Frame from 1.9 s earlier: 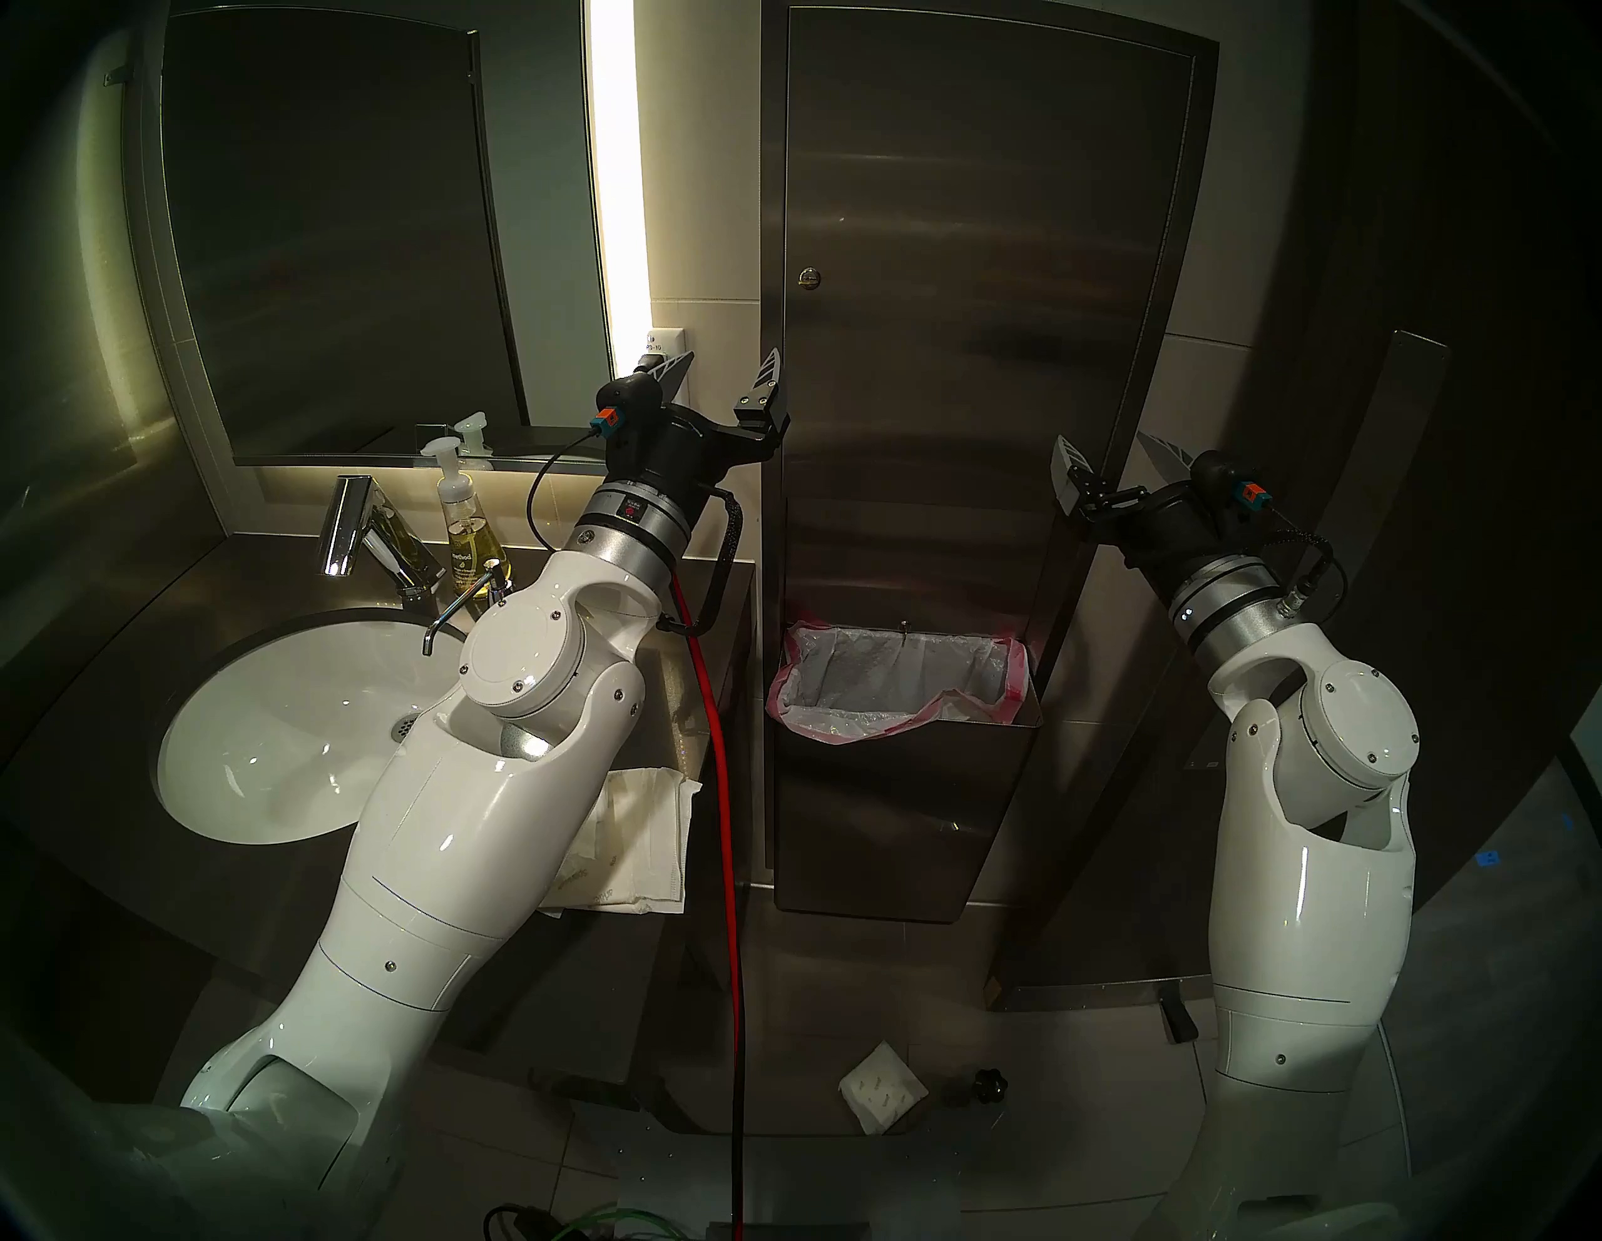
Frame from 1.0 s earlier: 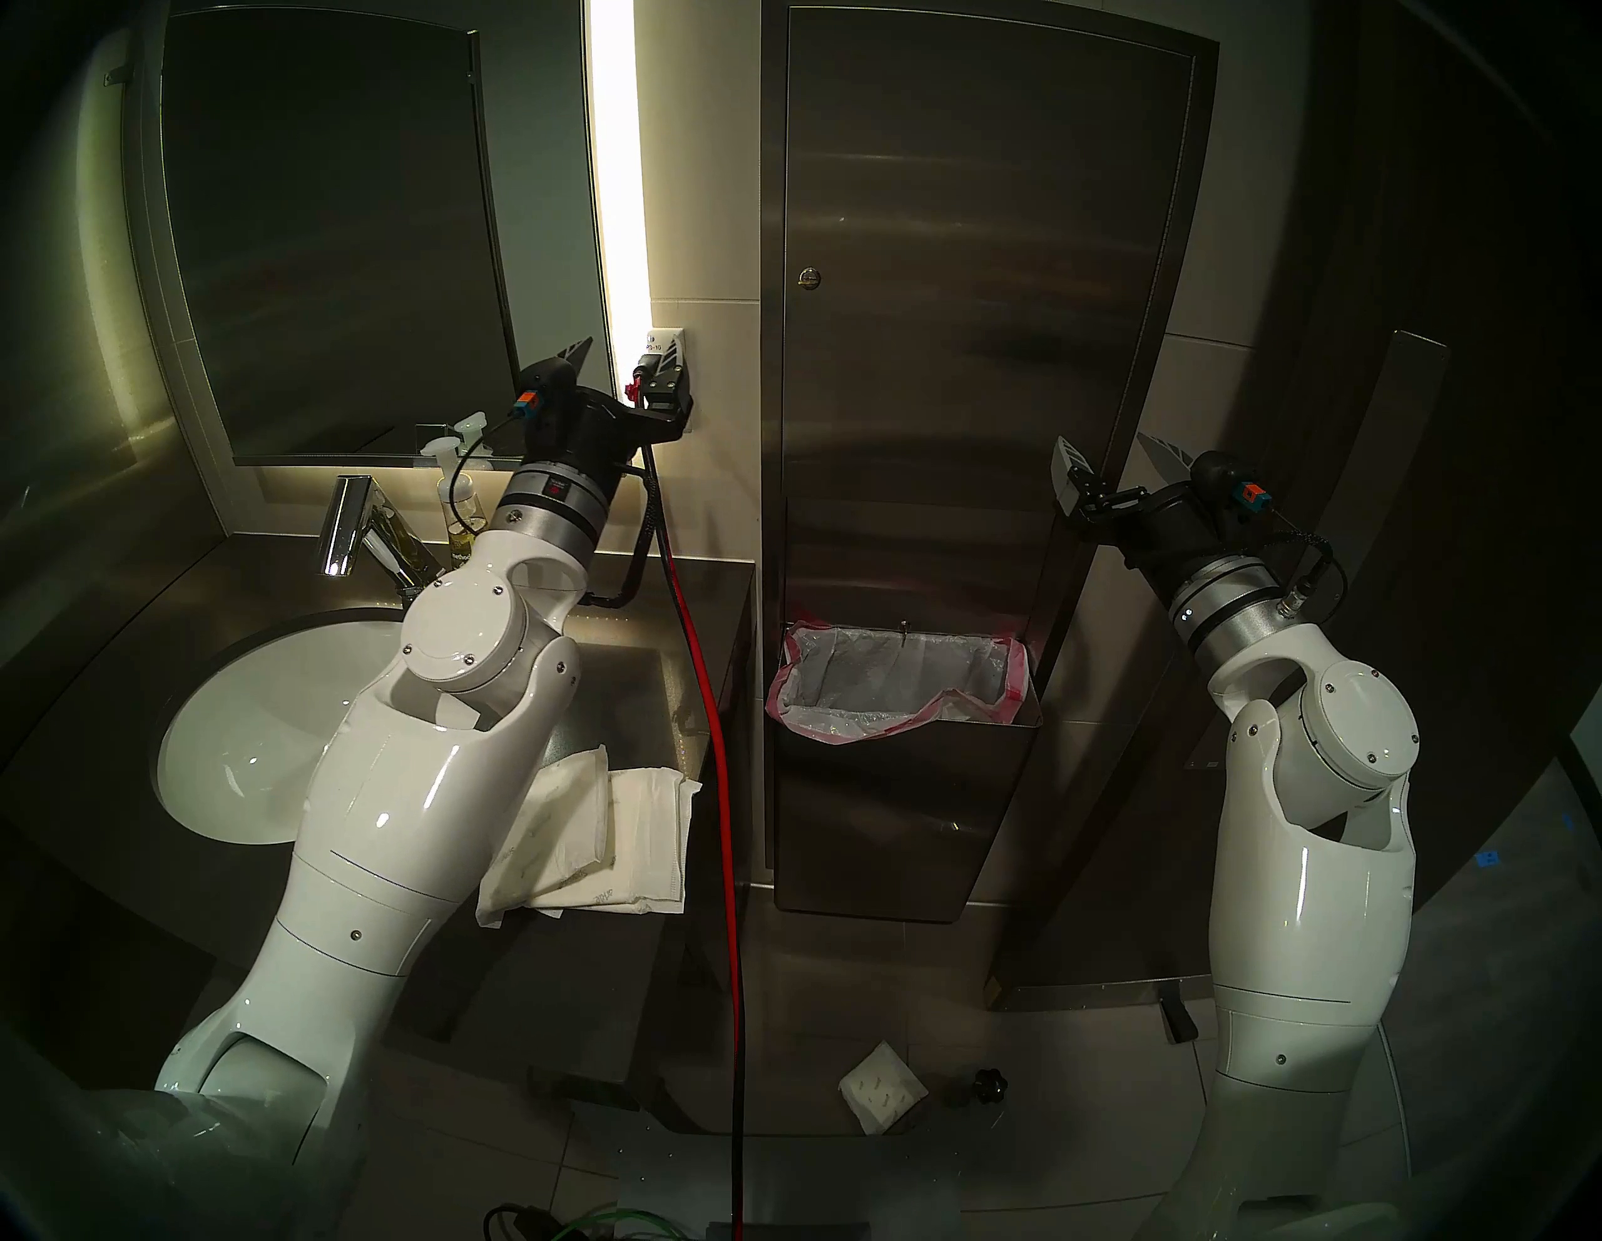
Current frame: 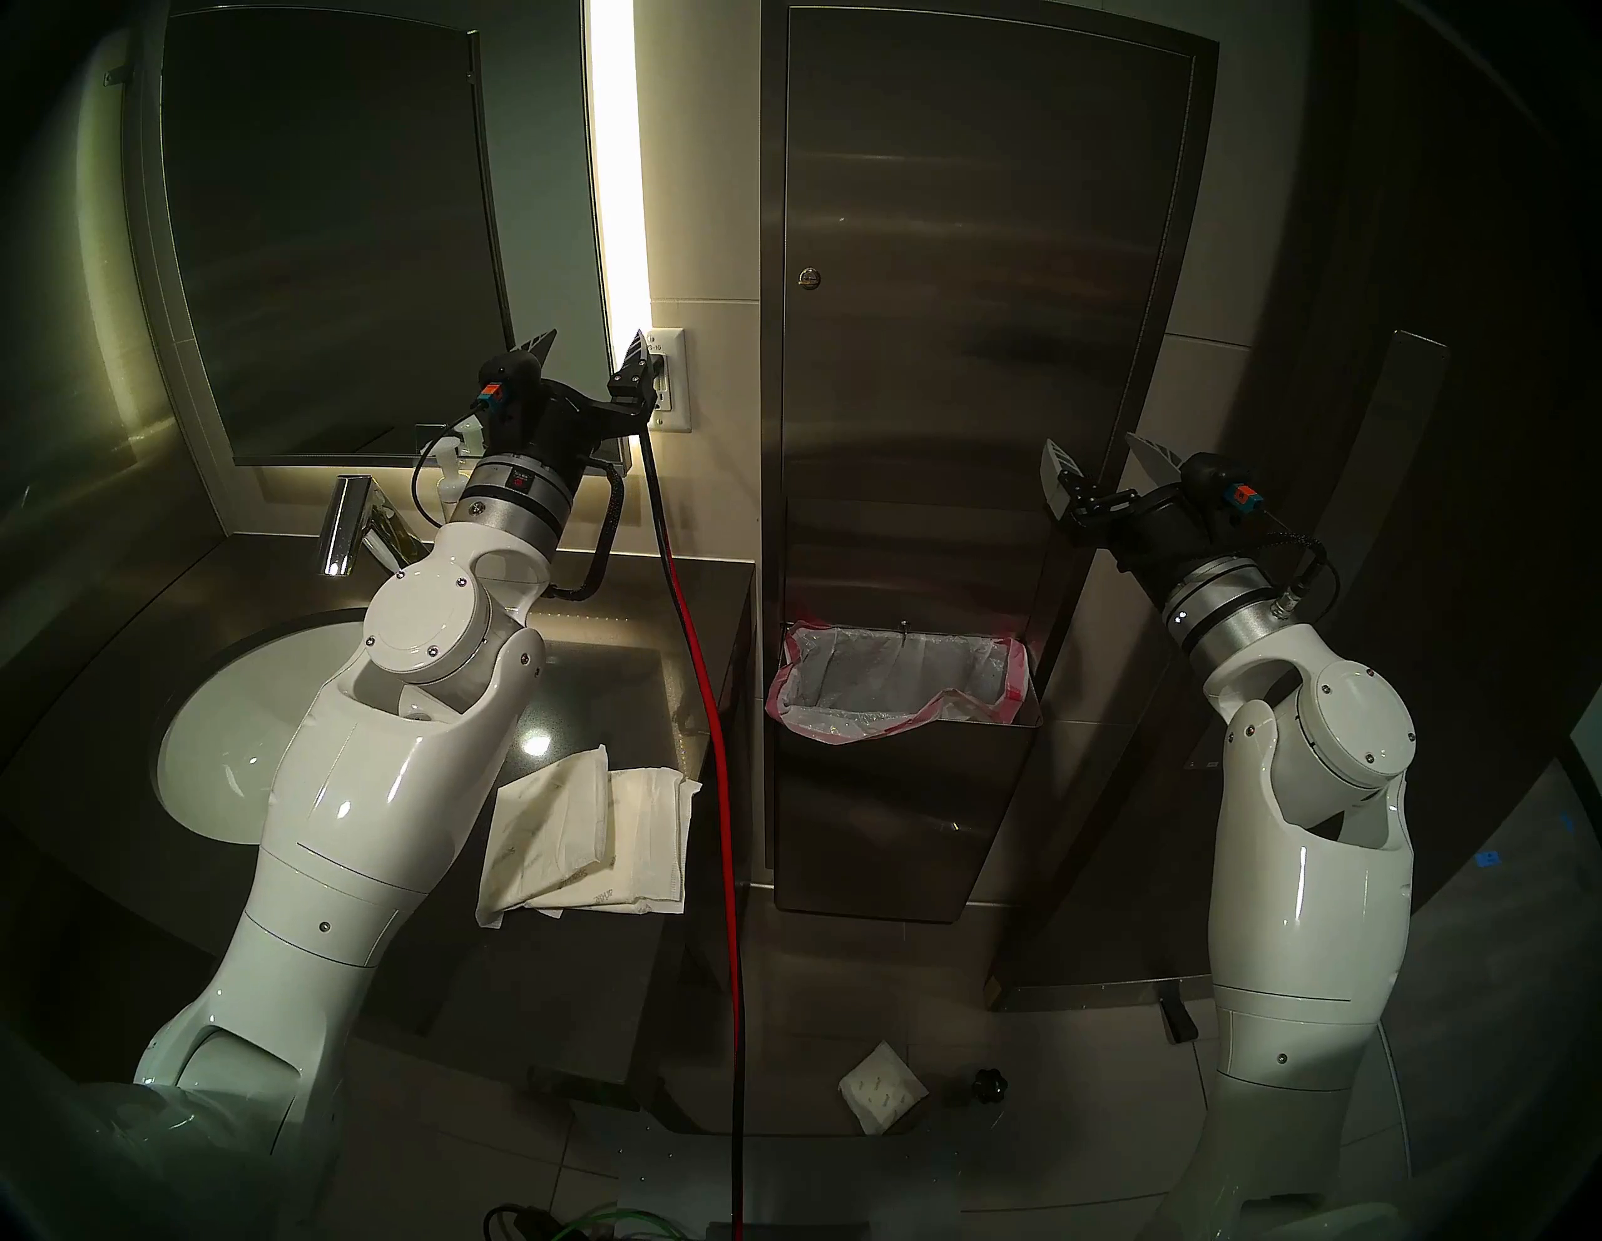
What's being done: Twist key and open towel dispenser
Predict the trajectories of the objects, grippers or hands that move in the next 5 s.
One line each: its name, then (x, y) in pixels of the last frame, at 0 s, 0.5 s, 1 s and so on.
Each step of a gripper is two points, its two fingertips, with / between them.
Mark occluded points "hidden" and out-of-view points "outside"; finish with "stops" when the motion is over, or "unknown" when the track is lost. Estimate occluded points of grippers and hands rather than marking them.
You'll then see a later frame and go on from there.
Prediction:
robot's right gripper: (1153, 465)/(1077, 472) (1072, 443)/(994, 465) (996, 395)/(919, 433) (934, 354)/(864, 419) (903, 321)/(855, 404) (863, 303)/(834, 388) (839, 263)/(818, 348) (836, 243)/(818, 327) (827, 238)/(810, 323) (833, 244)/(817, 328) (837, 251)/(819, 334)

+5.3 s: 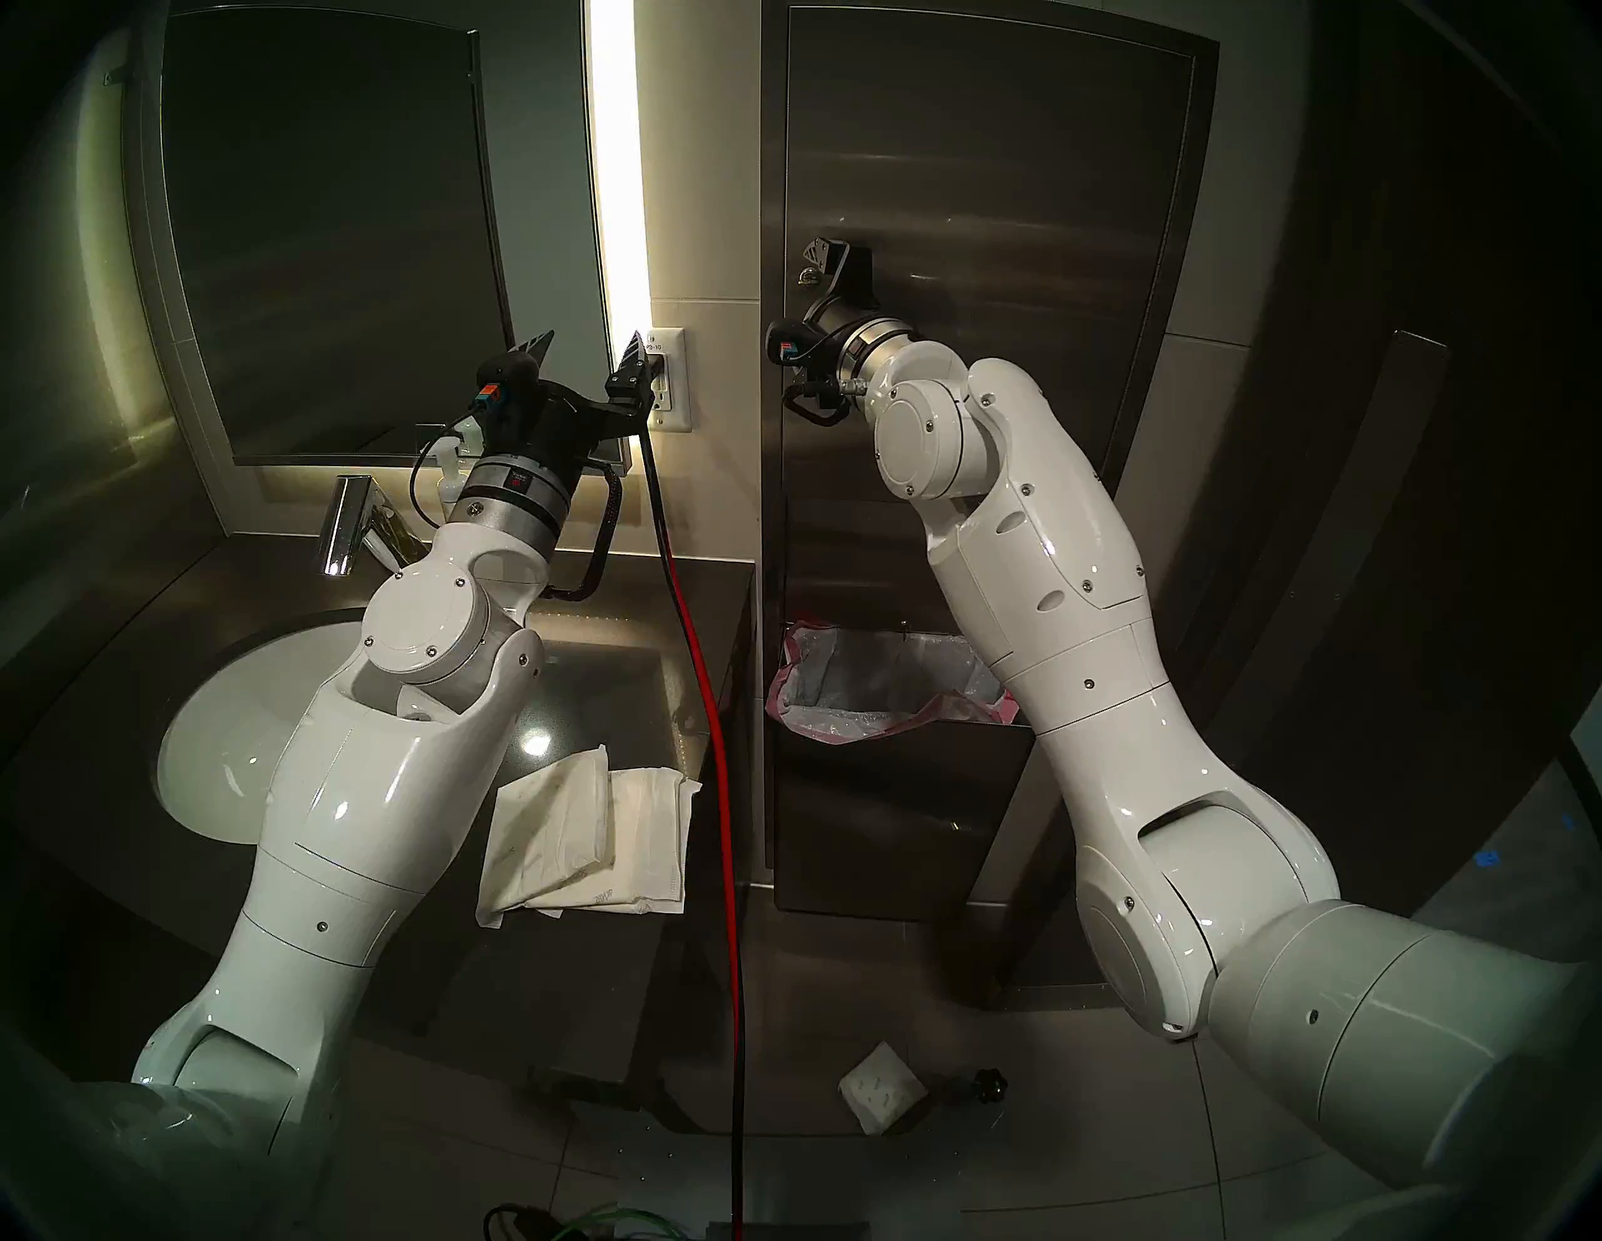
robot's right gripper: (824, 265)/(809, 347) (827, 252)/(813, 334) (832, 244)/(818, 326) (827, 238)/(814, 319) (827, 260)/(819, 311) (826, 273)/(820, 307) (816, 287)/(816, 290) stops

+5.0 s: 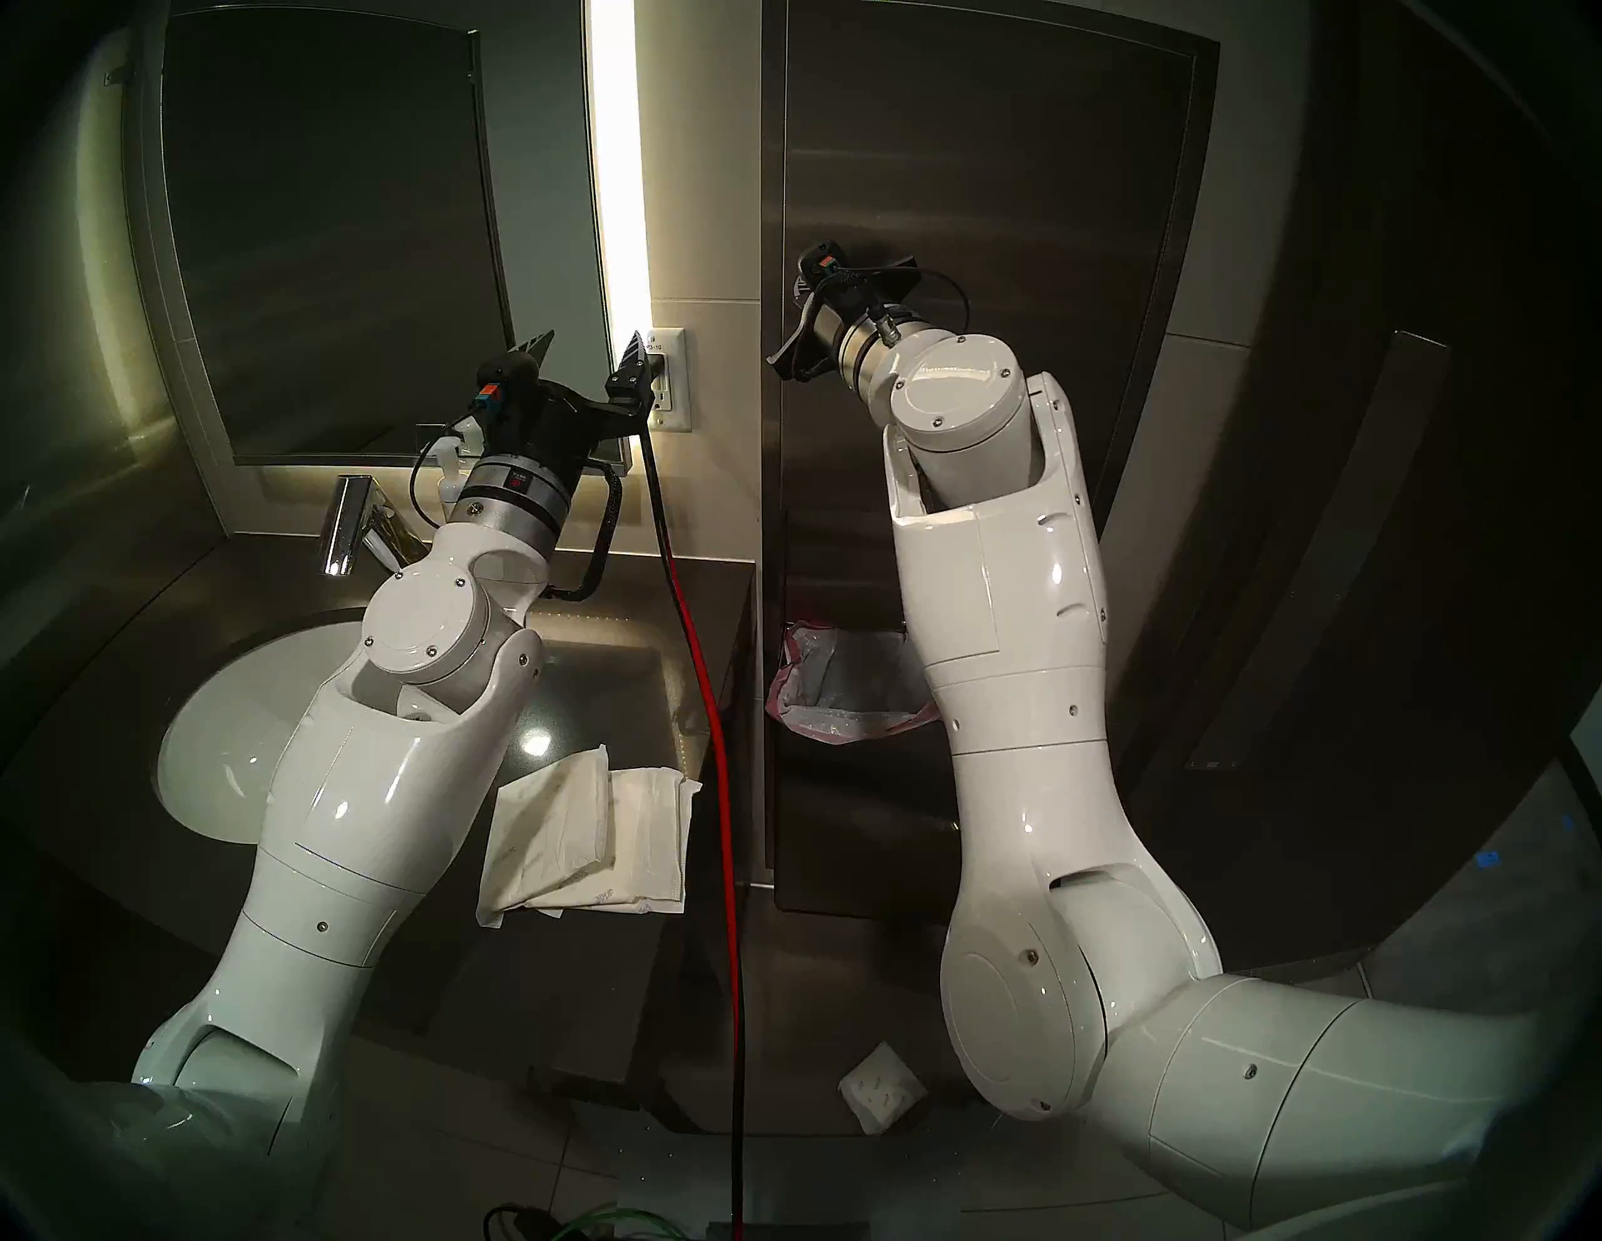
small metal key: hidden hidden (844, 303) (859, 309) stops
robot's right gripper: (820, 291)/(818, 292) (830, 300)/(828, 302) (858, 316)/(855, 318) (901, 341)/(899, 343) (934, 390)/(932, 392) (930, 388)/(928, 390) (921, 389)/(919, 390) (981, 380)/(951, 405) (1092, 447)/(1073, 461) (1194, 524)/(1185, 531) (1191, 545)/(1182, 551)

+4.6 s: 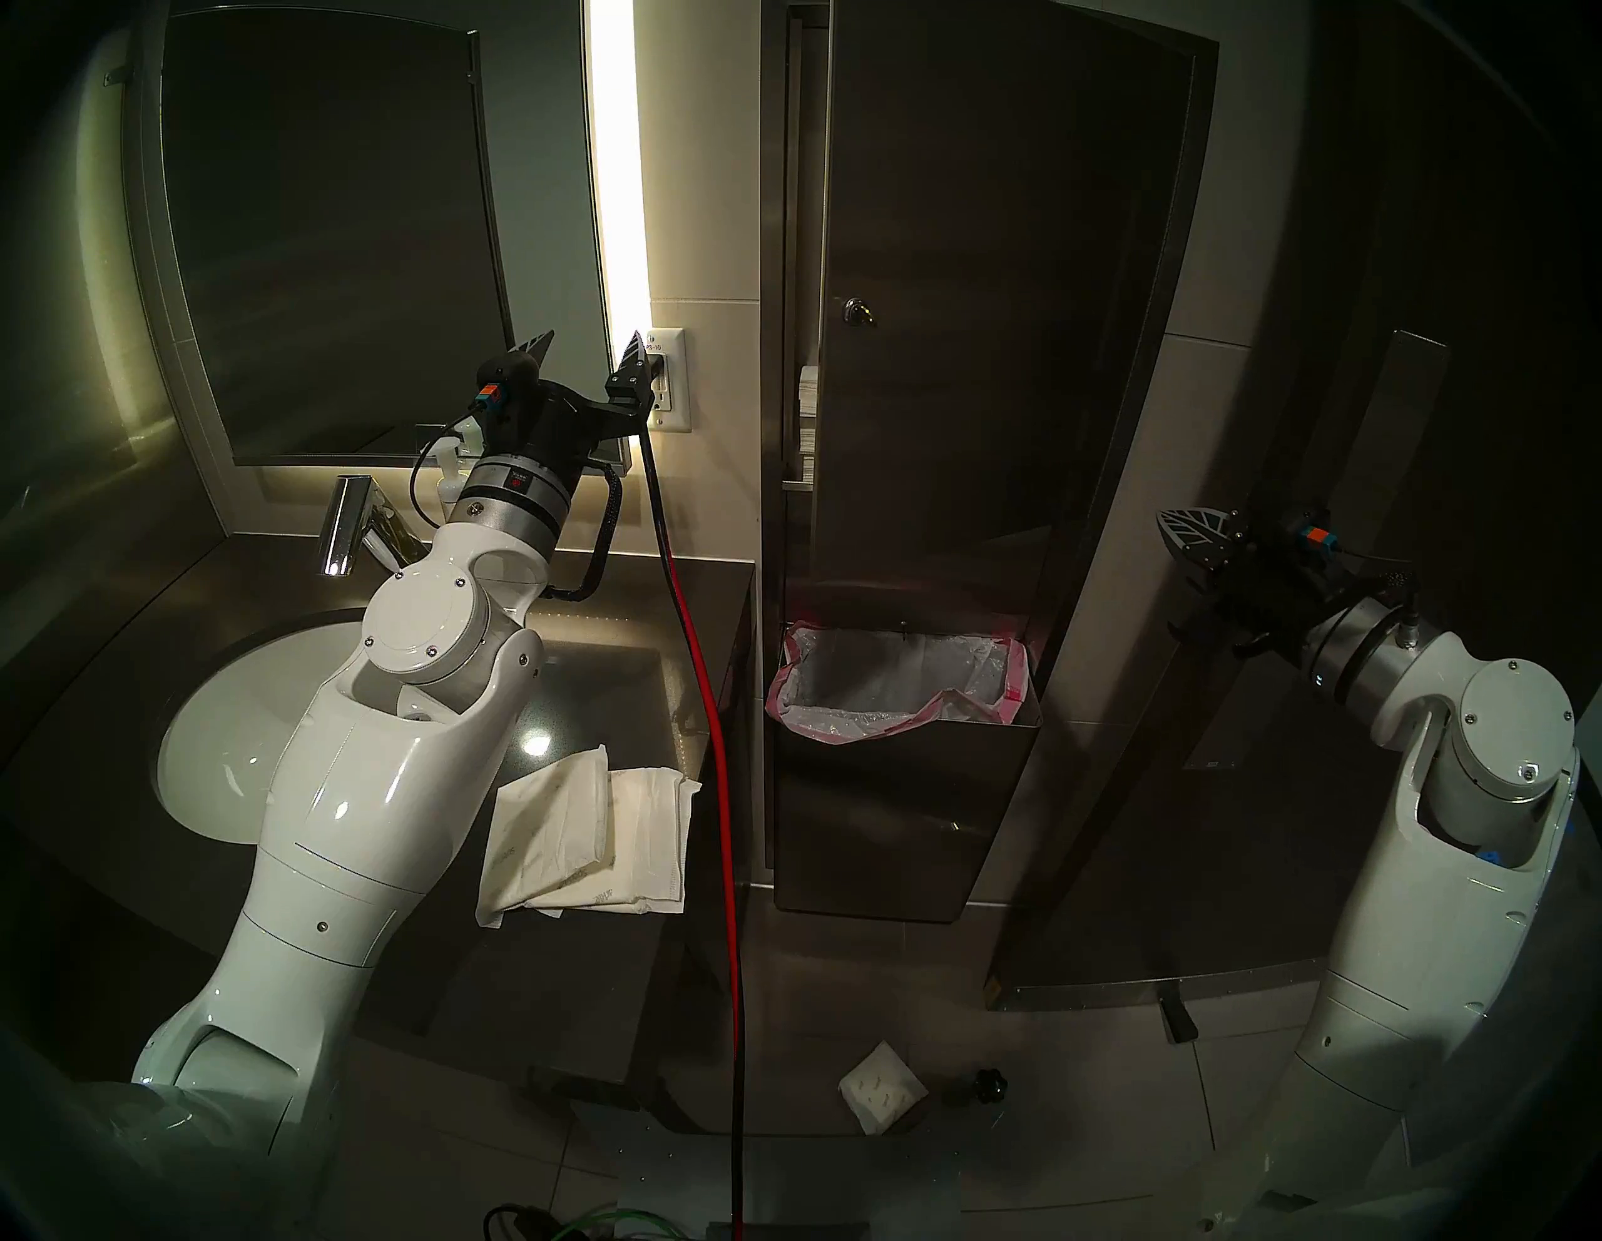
stainless steel dispenser door: (986, 305) (986, 305) (986, 305) (986, 305) (986, 305) (986, 305) (986, 305) (990, 307) (999, 308) (1024, 312) (1040, 316)
small metal key: (861, 313) (861, 313) (861, 313) (861, 313) (861, 313) (861, 313) (861, 313) (872, 317) (893, 323) (952, 337) (987, 346)
robot's left gripper: (536, 358)/(621, 360) (536, 358)/(621, 360) (540, 356)/(625, 360) (587, 355)/(590, 356) (652, 356)/(655, 356) (700, 359)/(703, 360) (739, 381)/(742, 383) (774, 391)/(777, 392) (821, 399)/(824, 401) (871, 411)/(873, 413) (929, 439)/(932, 440)
robot's right gripper: (1201, 533)/(1192, 540) (1188, 544)/(1180, 550) (1218, 518)/(1145, 568) stops

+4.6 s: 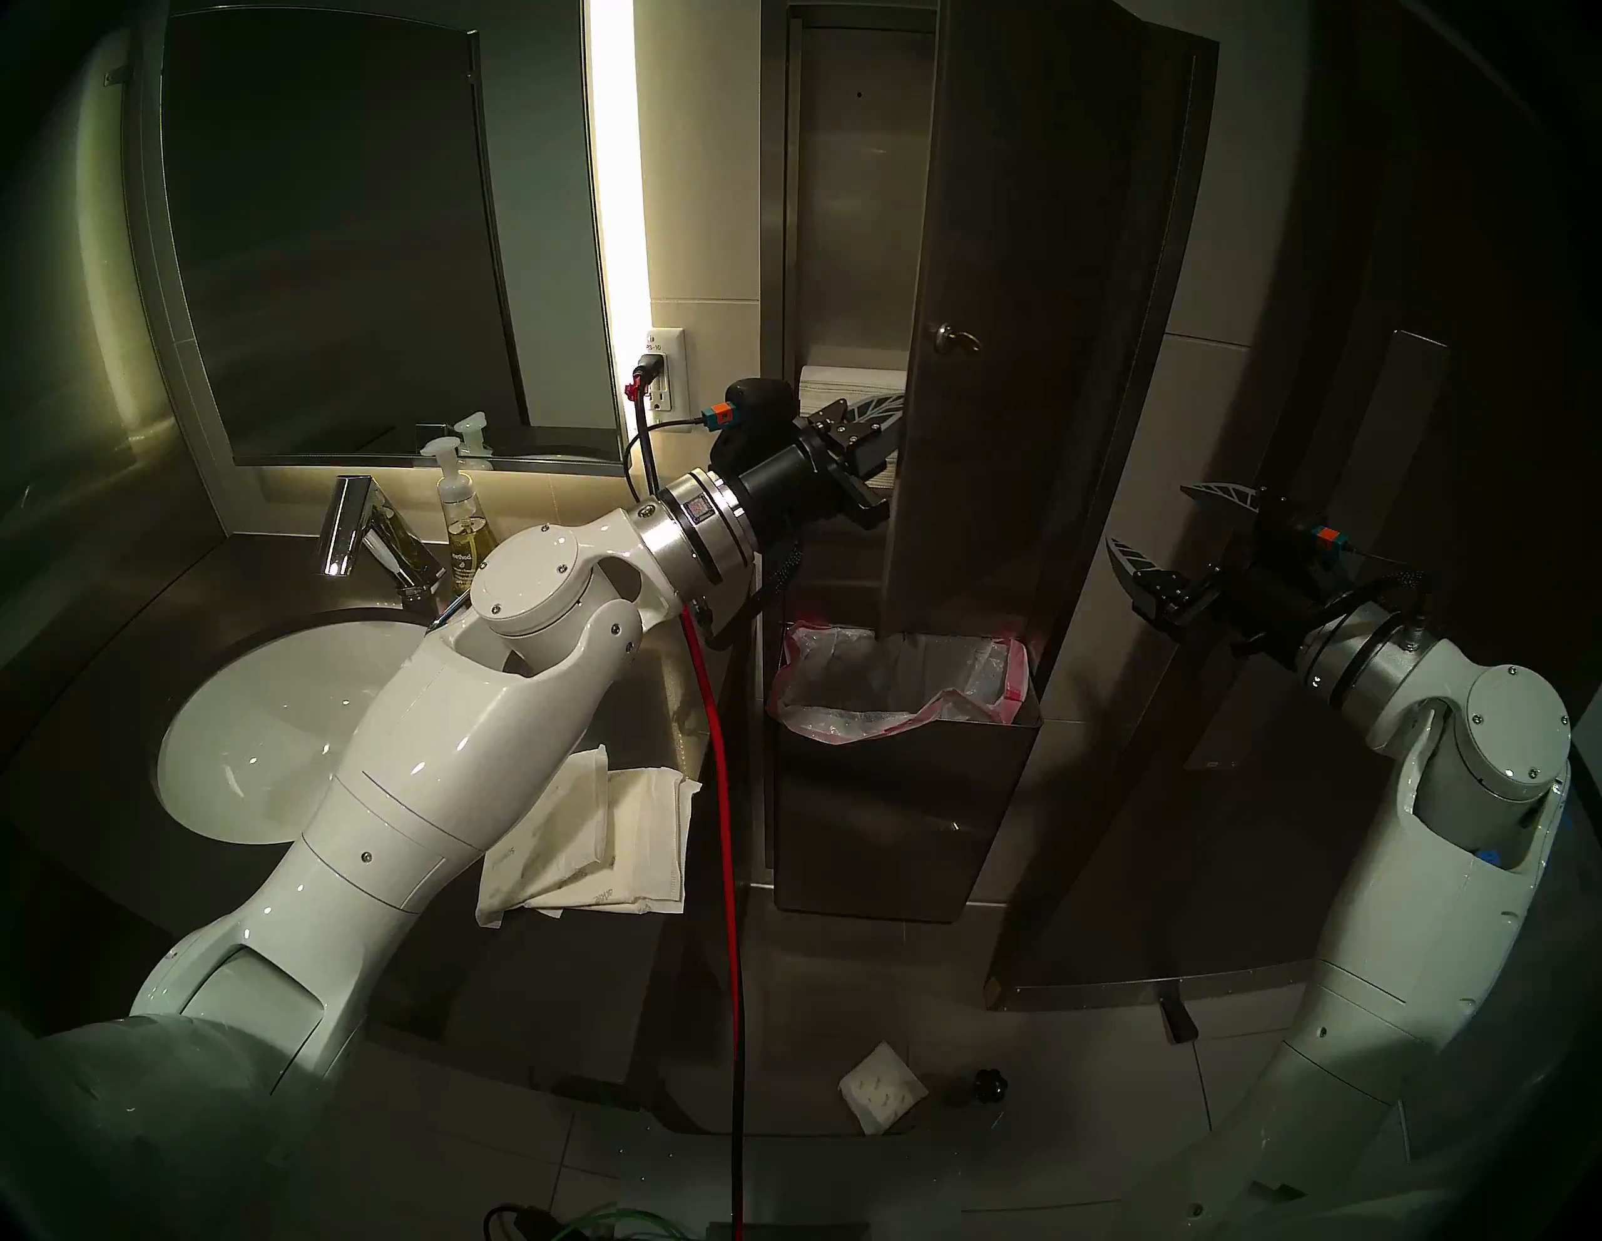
stainless steel dispenser door: (1029, 313) (1042, 317) (1056, 320) (1063, 323) (1079, 326) (1121, 333) (1152, 338) (1181, 343) (1156, 339) (1131, 334) (1106, 330)
small metal key: (964, 340) (993, 347) (1021, 354) (1036, 357) (1062, 364) (1134, 380) (1194, 395) (1269, 410) (1216, 399) (1162, 387) (1109, 375)
robot's left gripper: (881, 416)/(884, 418) (935, 441)/(937, 443) (943, 430)/(946, 432) (948, 428)/(951, 429) (956, 426)/(958, 427) (1025, 446)/(1028, 447) (1076, 447)/(1079, 449) (1157, 452)/(1160, 454) (1194, 441)/(1198, 444) (1096, 427)/(1099, 429) (1004, 457)/(1007, 459)
robot's right gripper: (1221, 512)/(1148, 562) (1222, 512)/(1148, 562) (1222, 512)/(1148, 562) (1196, 539)/(1194, 540) (1196, 632)/(1194, 633) (1198, 684)/(1196, 685) (1189, 702)/(1187, 703) (1186, 712)/(1184, 713) (1196, 713)/(1195, 714) (1177, 704)/(1176, 705) (1161, 694)/(1159, 695)

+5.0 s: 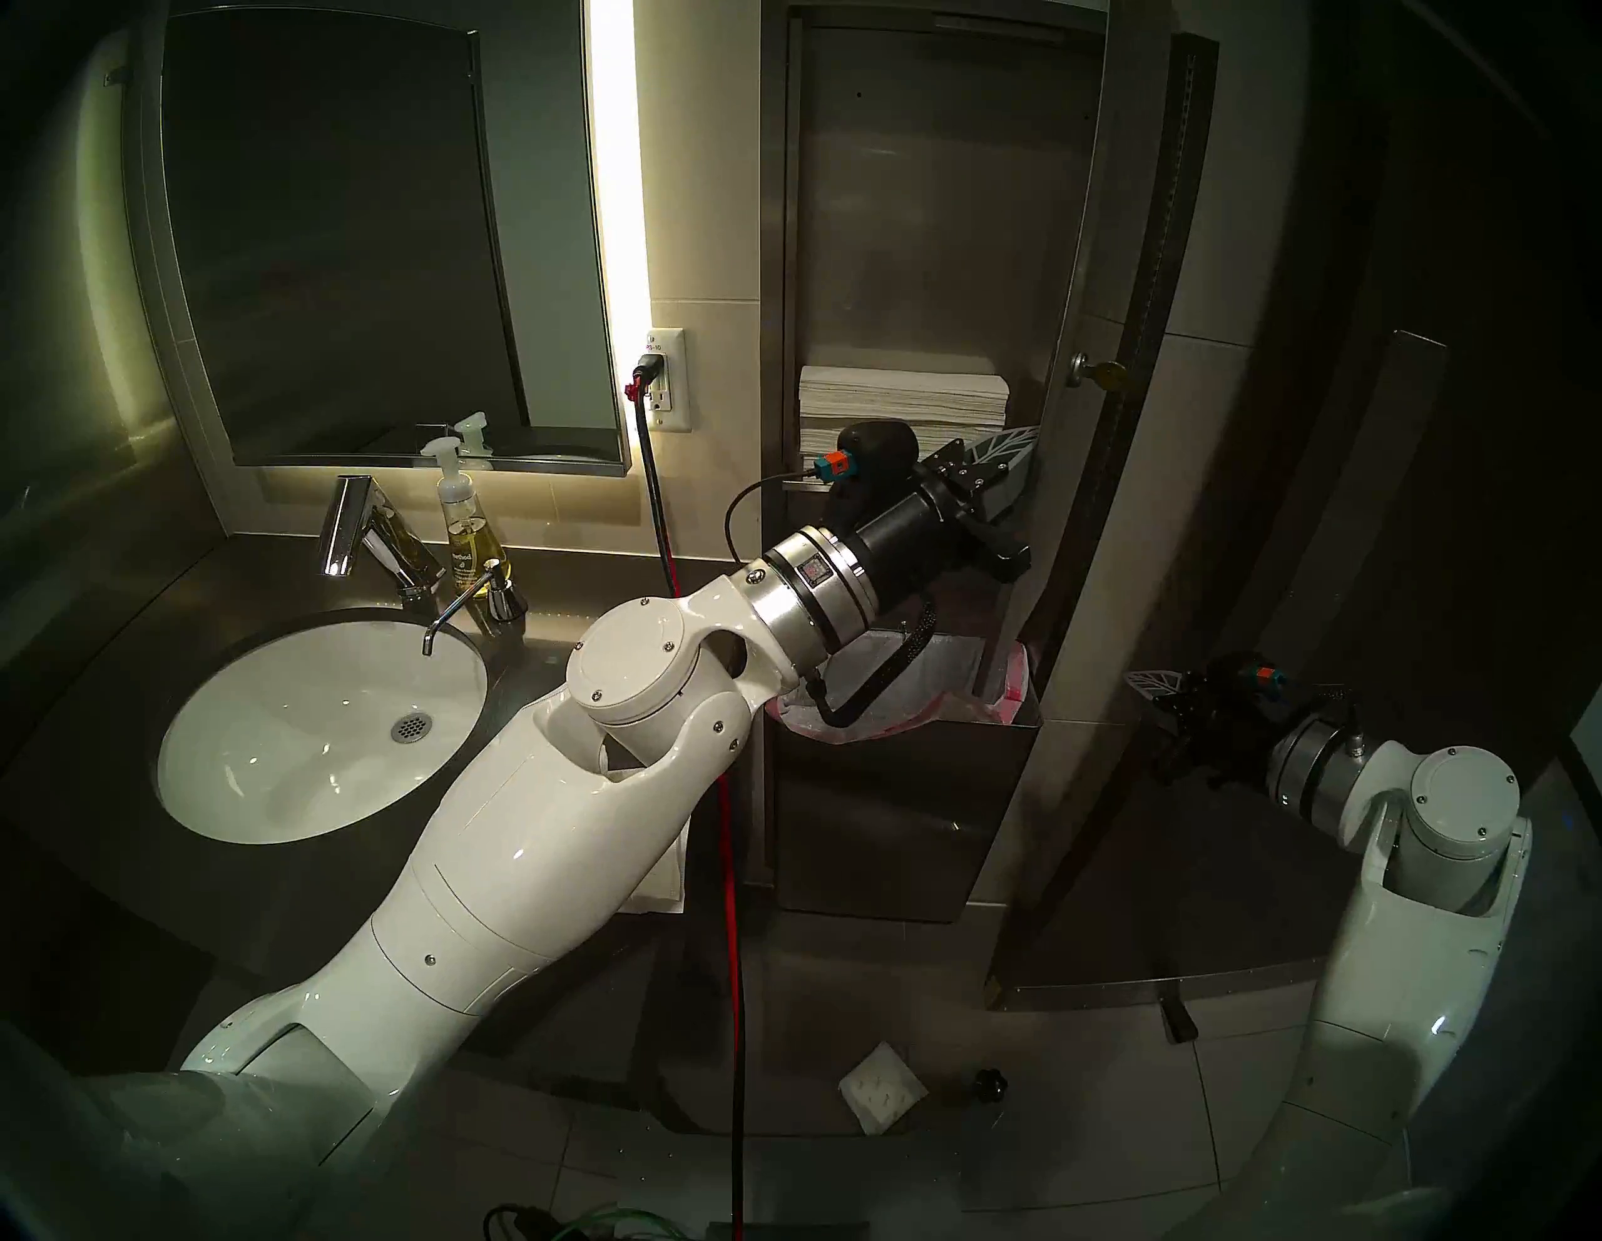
stainless steel dispenser door: (1106, 330) (1140, 336) (1174, 342) (1204, 348) (1221, 351) (1235, 354) stops
small metal key: (1109, 375) (1179, 391) (1250, 406) (1307, 418) (1339, 424) (1359, 428) hidden hidden hidden hidden hidden
robot's left gripper: (1004, 457)/(1007, 459) (1012, 453)/(1015, 455) (1110, 477)/(1113, 479) (1180, 468)/(1184, 470) (1236, 459)/(1240, 461) (1280, 462)/(1284, 464) (1318, 449)/(1322, 451) (1204, 460)/(1208, 462) (1036, 464)/(1038, 466) (799, 393)/(802, 394) (663, 366)/(666, 367)
robot's right gripper: (1161, 694)/(1159, 695) (1160, 689)/(1159, 691) (1172, 689)/(1171, 690) (1199, 690)/(1198, 691) (1233, 704)/(1231, 705) (1239, 713)/(1238, 714) (1242, 715)/(1240, 715) (1230, 711)/(1228, 712) (1216, 703)/(1215, 705) (1201, 693)/(1199, 694) (1191, 676)/(1189, 677)

